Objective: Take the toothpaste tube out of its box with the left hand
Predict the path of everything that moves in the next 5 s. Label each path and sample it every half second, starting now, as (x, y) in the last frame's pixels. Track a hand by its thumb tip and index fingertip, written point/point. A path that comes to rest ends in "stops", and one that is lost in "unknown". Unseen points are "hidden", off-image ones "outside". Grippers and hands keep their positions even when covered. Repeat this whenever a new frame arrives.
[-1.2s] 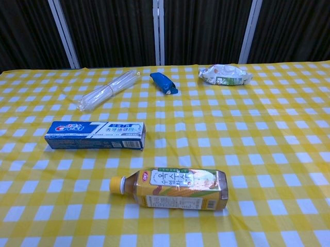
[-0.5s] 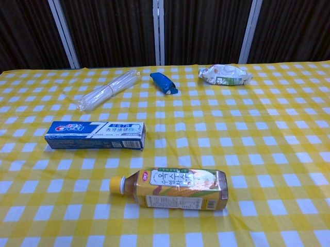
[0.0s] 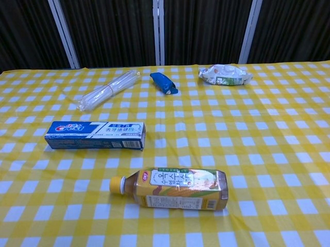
blue and white toothpaste box: (95, 135) (95, 135) (95, 135) (95, 135) (96, 134) (97, 121) (91, 87) (88, 51) (89, 21) (83, 22) (81, 120)
blue and white toothpaste tube: hidden hidden hidden hidden hidden hidden hidden hidden (138, 117) (133, 124) (133, 124)
left robot hand: outside (11, 131)/(44, 82) (30, 137)/(61, 93) (55, 146)/(82, 110) (72, 149)/(91, 120) (75, 133)/(90, 109) (64, 91)/(84, 69) (54, 45)/(81, 27) (47, 7)/(75, 0) (43, 17)/(70, 4) (45, 98)/(79, 49)

